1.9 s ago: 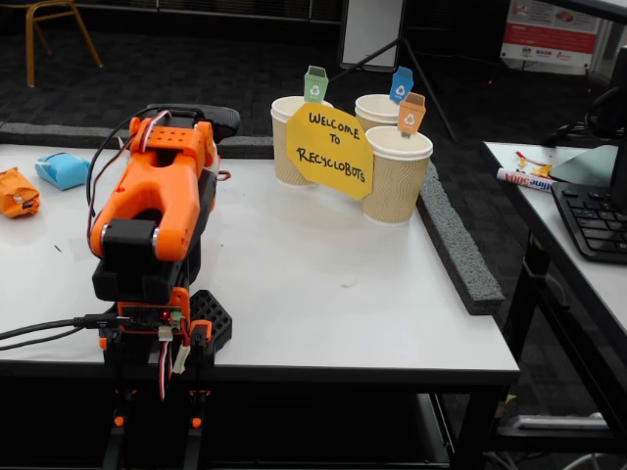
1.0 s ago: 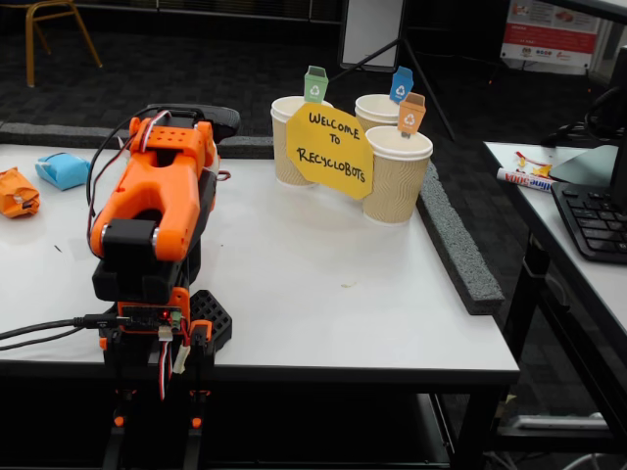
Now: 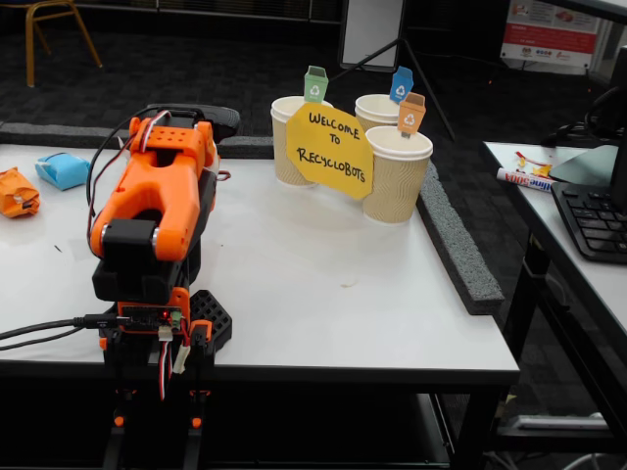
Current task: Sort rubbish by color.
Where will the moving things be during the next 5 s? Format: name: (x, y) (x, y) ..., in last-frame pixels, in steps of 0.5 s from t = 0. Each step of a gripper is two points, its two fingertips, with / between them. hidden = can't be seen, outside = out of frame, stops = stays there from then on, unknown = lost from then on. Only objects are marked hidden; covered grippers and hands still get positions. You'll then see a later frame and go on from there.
orange robot gripper: (188, 204)/(191, 199) (188, 204)/(191, 199) (188, 204)/(191, 199) (188, 204)/(191, 199) (189, 203)/(192, 198) (190, 203)/(193, 198) (192, 202)/(195, 197) (200, 177)/(203, 171) (199, 125)/(202, 118) (162, 110)/(162, 102) (114, 109)/(112, 100)

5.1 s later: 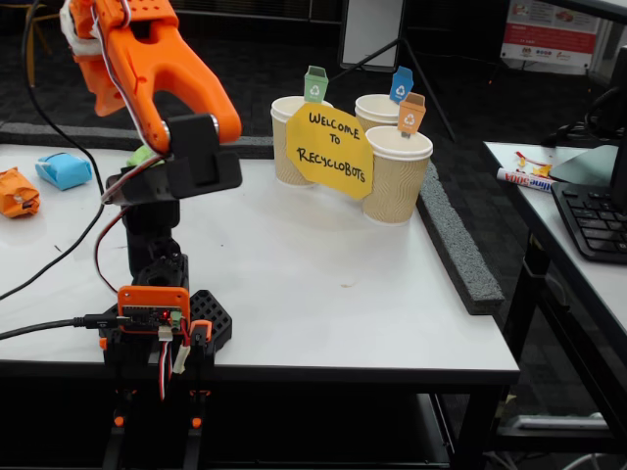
green crumpled paper: (149, 161) (149, 161) (149, 161) (149, 161) (149, 161) (149, 161) (149, 161) (146, 161) (140, 163) (132, 110) (123, 72)
orange robot gripper: (101, 113)/(99, 104) (93, 115)/(92, 105) (118, 104)/(116, 93) (132, 124)/(129, 105) (146, 144)/(142, 117) (158, 164)/(153, 129) (157, 177)/(152, 138) (155, 178)/(151, 146) (154, 173)/(150, 156) (141, 121)/(139, 102) (132, 83)/(131, 63)

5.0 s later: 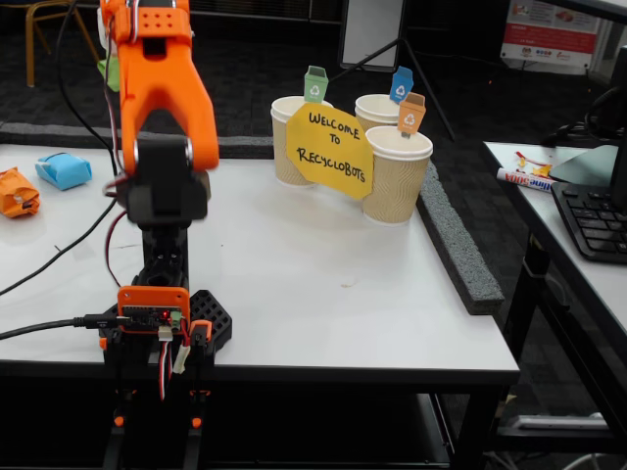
green crumpled paper: (123, 72) (129, 65) hidden (249, 78) (269, 83) (287, 85) (294, 74) (297, 78) (303, 90) hidden hidden
orange robot gripper: (132, 83)/(131, 63) (149, 74)/(148, 54) (198, 79)/(200, 59) (252, 89)/(257, 69) (275, 96)/(282, 74) (296, 98)/(302, 76) (304, 85)/(307, 65) (308, 89)/(311, 69) (311, 102)/(316, 80) (313, 99)/(323, 72) (303, 83)/(312, 60)

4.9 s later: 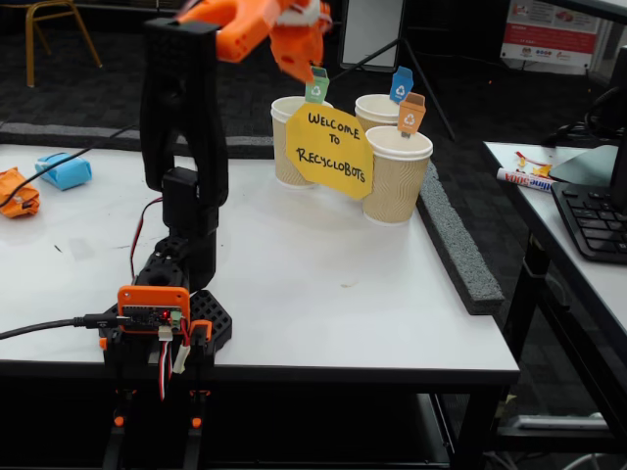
orange robot gripper: (311, 82)/(319, 58) (273, 89)/(279, 70) (234, 99)/(239, 79) (200, 110)/(204, 89) (154, 113)/(153, 92) (123, 119)/(121, 99) (103, 130)/(99, 109) (98, 147)/(92, 125) (94, 165)/(85, 141) (88, 173)/(77, 146) (82, 177)/(69, 147)

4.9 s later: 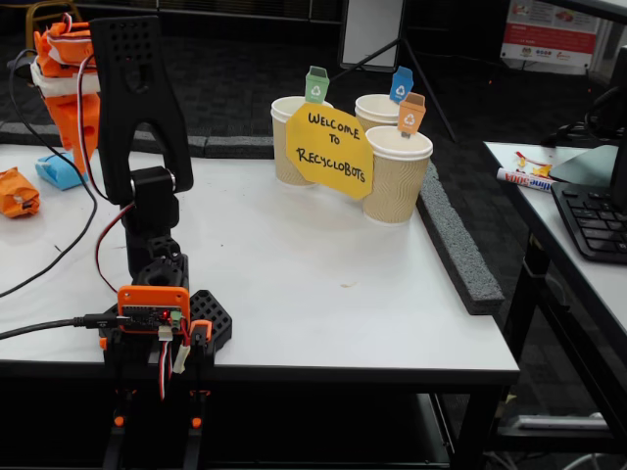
blue crumpled paper: (64, 170) (59, 167) (55, 162) (53, 146) (63, 116) (92, 85) hidden hidden hidden (242, 45) (243, 45)
orange robot gripper: (83, 176)/(70, 146) (76, 182)/(65, 151) (71, 182)/(61, 153) (71, 167)/(61, 139) (81, 137)/(71, 109) (105, 102)/(97, 76) (131, 89)/(125, 63) (160, 87)/(157, 61) (198, 78)/(199, 49) (236, 68)/(240, 37) (253, 65)/(259, 33)

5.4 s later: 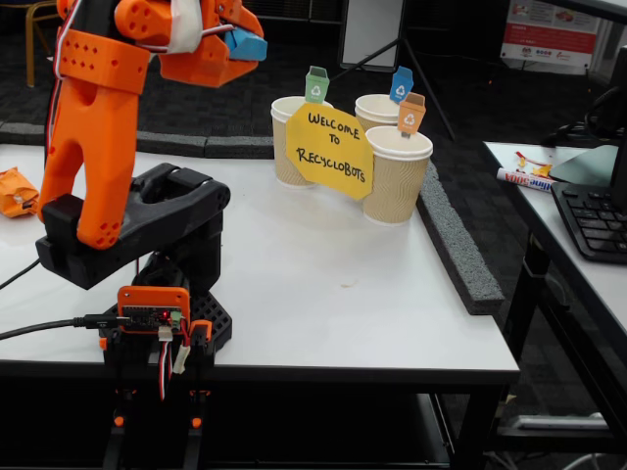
blue crumpled paper: (245, 45) (246, 41) (261, 36) (302, 35) (343, 34) (366, 44) (380, 49) hidden hidden hidden hidden
orange robot gripper: (256, 66)/(262, 33) (257, 62)/(263, 29) (270, 58)/(277, 25) (308, 56)/(317, 23) (346, 54)/(357, 21) (366, 63)/(377, 29) (380, 66)/(391, 34) (384, 76)/(402, 32) (384, 87)/(405, 38) (374, 86)/(383, 70) (352, 65)/(359, 48)

